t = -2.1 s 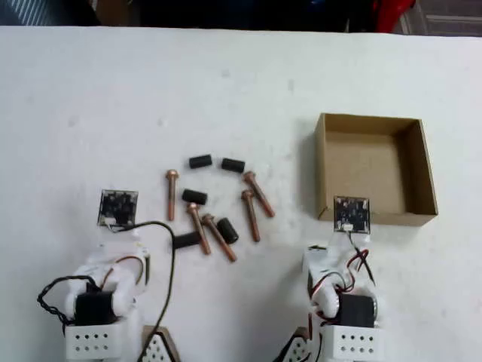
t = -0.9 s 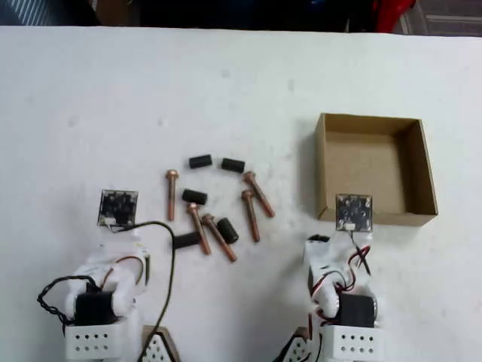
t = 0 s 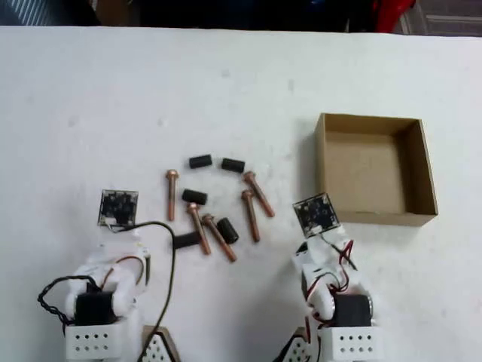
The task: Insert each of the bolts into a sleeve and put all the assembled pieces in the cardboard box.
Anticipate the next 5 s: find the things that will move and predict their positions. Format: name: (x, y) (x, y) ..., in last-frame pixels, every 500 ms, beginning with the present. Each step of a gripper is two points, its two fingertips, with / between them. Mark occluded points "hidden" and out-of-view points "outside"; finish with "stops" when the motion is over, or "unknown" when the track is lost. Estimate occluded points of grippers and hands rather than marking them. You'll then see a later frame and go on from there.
right gripper: (310, 242)/(322, 237) (309, 247)/(322, 242) (313, 225)/(326, 221) (321, 207)/(336, 202) (316, 187)/(330, 180) (286, 173)/(301, 162) (258, 169)/(272, 153) (239, 175)/(250, 156) (233, 175)/(240, 156) (230, 173)/(235, 157) (230, 172)/(234, 159)

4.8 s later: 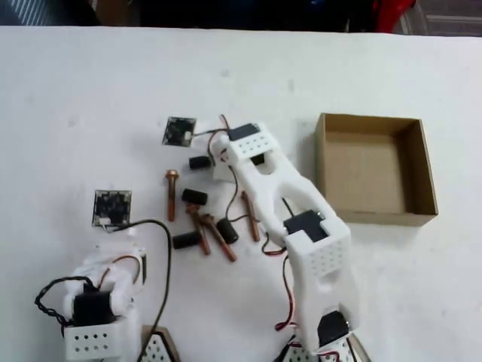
right gripper: (230, 172)/(233, 158) (232, 171)/(235, 159) (234, 168)/(237, 156) (239, 156)/(245, 144) (247, 142)/(256, 132) (267, 160)/(276, 150) (283, 176)/(293, 167) (284, 187)/(294, 178) (286, 193)/(296, 186) (290, 191)/(300, 184) (292, 189)/(302, 182)

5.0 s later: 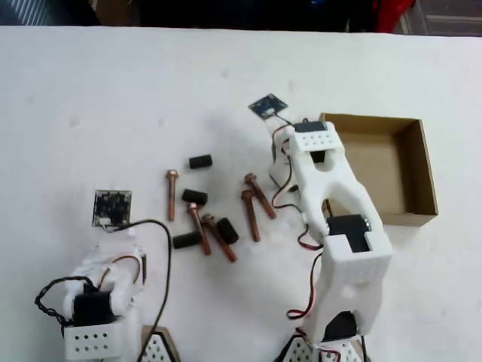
left gripper: (123, 249)/(131, 250) (123, 243)/(130, 244) (119, 237)/(127, 240) (111, 213)/(120, 215) (120, 201)/(129, 204) (133, 192)/(143, 195) (145, 185)/(159, 188) (155, 180)/(176, 182) (162, 183)/(181, 185) (166, 185)/(179, 186) (163, 181)/(174, 183)
right gripper: (292, 189)/(302, 182) (297, 173)/(308, 164) (306, 197)/(317, 189) (291, 209)/(303, 202) (282, 210)/(293, 203) (274, 208)/(285, 201) (270, 208)/(282, 201) (270, 209)/(282, 203) (270, 210)/(282, 203) (270, 210)/(282, 203) (264, 203)/(276, 196)

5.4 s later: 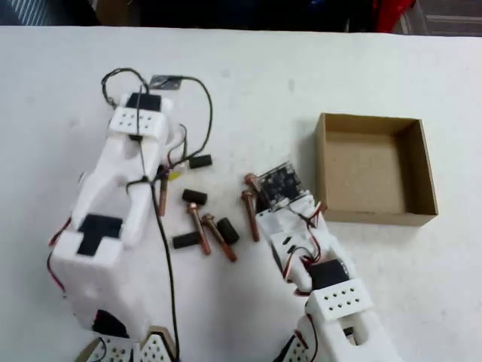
black sleeve: (263, 198) (247, 184) (238, 177) (237, 180) (236, 182) hidden hidden hidden hidden (235, 185) (235, 187)
copper bolt: (163, 189) (159, 193) (160, 188) (170, 172) (180, 156) (199, 156) (219, 156) (231, 159) (233, 168) (235, 178) (235, 184)
left gripper: (160, 177)/(170, 179) (154, 176)/(164, 177) (154, 170)/(165, 171) (165, 158)/(178, 159) (175, 146)/(190, 146) (194, 144)/(209, 147) (213, 143)/(229, 147) (225, 145)/(248, 155) (226, 154)/(267, 175) (228, 163)/(285, 194) (196, 152)/(242, 172)
right gripper: (258, 197)/(270, 190) (239, 185)/(254, 178) (228, 179)/(245, 171) (227, 181)/(244, 173) (226, 183)/(244, 174) stops

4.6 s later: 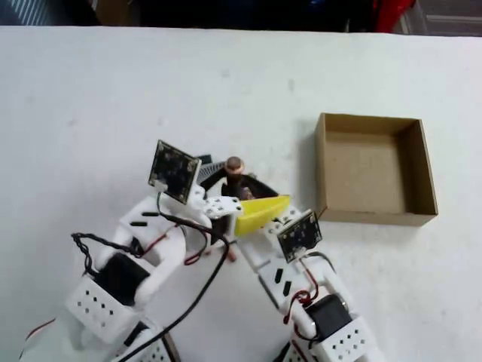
black sleeve: (235, 185) (235, 187) (235, 189) (267, 188) hidden hidden hidden hidden hidden (328, 153) hidden
copper bolt: (235, 179) (235, 186) (236, 192) (267, 188) hidden hidden hidden (338, 161) (337, 161) (331, 161) (330, 161)
left gripper: (228, 164)/(289, 198) (188, 149)/(230, 166) (148, 133)/(170, 133) (140, 165)/(150, 166) (135, 189)/(141, 191) (133, 210)/(139, 211) (131, 230)/(138, 231) (131, 240)/(138, 241) (131, 241)/(139, 242) (131, 241)/(139, 242) (123, 241)/(131, 241)
right gripper: (226, 185)/(245, 176) (225, 186)/(244, 177) (224, 187)/(244, 178) (257, 183)/(277, 177) (286, 176)/(304, 172) (311, 167)/(327, 164) (336, 158)/(350, 156) (335, 160)/(349, 158) (332, 161)/(350, 159) (329, 146)/(349, 143) (280, 164)/(298, 155)

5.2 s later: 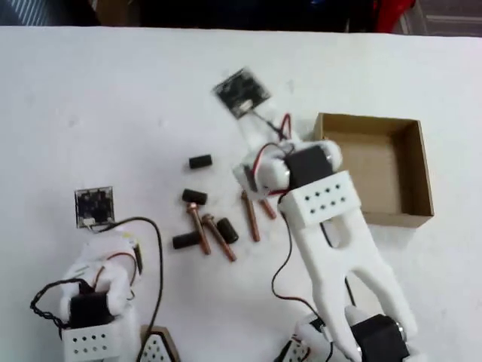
black sleeve: (227, 231) (227, 231) hidden hidden hidden hidden hidden hidden (264, 187) (274, 199) (282, 208)
left gripper: (119, 241)/(127, 241) (118, 241)/(126, 241) (107, 243)/(114, 241) (107, 243)/(114, 241) (108, 243)/(115, 242) (108, 243)/(115, 242) (108, 243)/(115, 242) (108, 244)/(116, 243) (108, 239)/(116, 238) (105, 223)/(112, 222) (102, 210)/(110, 210)
right gripper: (256, 175)/(273, 164) (240, 217)/(253, 204) (229, 235)/(242, 222) (223, 241)/(237, 228) (221, 238)/(236, 227) (224, 235)/(236, 226) (224, 225)/(235, 216) (237, 201)/(249, 191) (259, 189)/(272, 180) (268, 198)/(282, 191) (275, 206)/(290, 200)

